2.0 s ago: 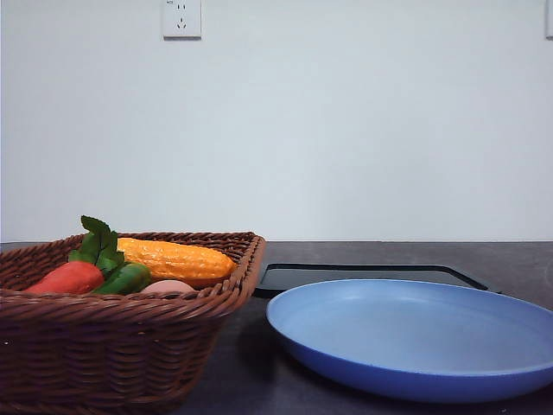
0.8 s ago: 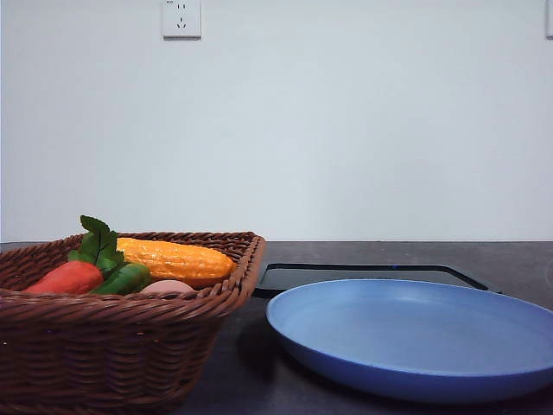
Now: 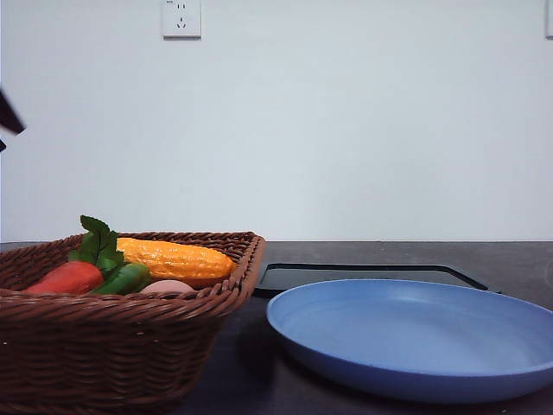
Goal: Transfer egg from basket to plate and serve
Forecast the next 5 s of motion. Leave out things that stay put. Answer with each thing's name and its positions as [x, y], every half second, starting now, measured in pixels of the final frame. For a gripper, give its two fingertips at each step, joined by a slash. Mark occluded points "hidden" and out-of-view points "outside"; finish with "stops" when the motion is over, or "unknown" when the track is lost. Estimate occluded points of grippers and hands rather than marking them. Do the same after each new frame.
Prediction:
brown egg: [168, 301] [168, 301] [168, 301] [168, 301] [168, 301] [171, 291] [195, 220] [219, 149] [255, 94] [335, 104] [330, 170]
blue plate: [420, 340] [420, 340] [422, 333] [432, 318] [436, 310] [436, 311] [431, 283] [425, 255] [411, 225] [370, 193] [373, 207]
robot's left gripper: outside/[18, 127] [19, 136]/[47, 105] [21, 137]/[50, 103] [89, 130]/[121, 80] [132, 271]/[181, 242] [156, 322]/[207, 303] [157, 352]/[191, 343] [144, 299]/[171, 296] [280, 80]/[304, 65] [357, 122]/[386, 107] [350, 194]/[386, 184]
robot's right gripper: outside [533, 301]/outside [519, 332]/[519, 332] [537, 291]/[537, 291] [538, 287]/[538, 287] [542, 291]/[542, 291] [542, 291]/[542, 291] [550, 287]/[550, 287] [516, 217]/[516, 217] [467, 194]/[467, 194] [473, 203]/[473, 203]

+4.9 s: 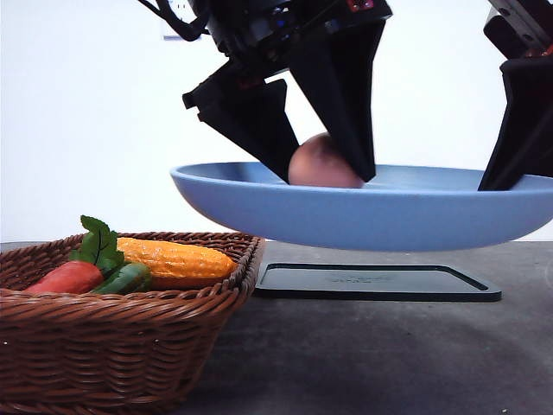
brown egg: [327, 169] [354, 176] [425, 226] [424, 212] [408, 237] [381, 252] [364, 252] stops
blue plate: [372, 206] [374, 213] [400, 248] [392, 228] [371, 251] [363, 267] stops
robot's left gripper: [347, 194]/[377, 185] [344, 193]/[408, 173] [295, 59]/[346, 28] outside outside outside outside outside [107, 19]/[107, 19] [66, 33]/[66, 33] [53, 56]/[53, 56]
robot's right gripper: [473, 203]/[473, 203] [477, 206]/[477, 206] [499, 250]/[499, 250] [479, 236]/[479, 236] [428, 241]/[428, 241] [421, 264]/[432, 271] [430, 247]/[451, 258] [451, 154]/[451, 154] [422, 64]/[422, 64] [441, 78]/[441, 78] [441, 84]/[441, 84]

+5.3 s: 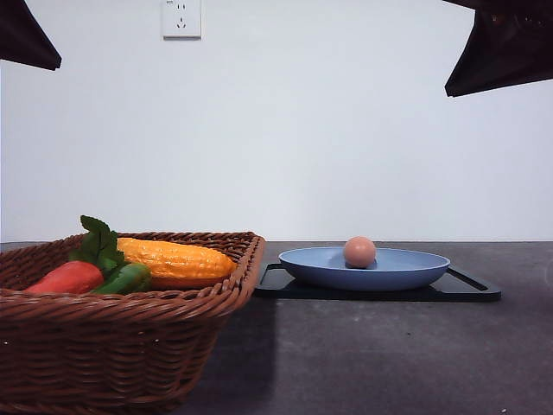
robot's left gripper: [53, 56]/[53, 56] outside outside outside stops
robot's right gripper: [441, 83]/[441, 83] [441, 83]/[441, 83] [441, 83]/[441, 83] [441, 83]/[441, 83] [441, 83]/[441, 83] [518, 37]/[518, 37] outside outside stops

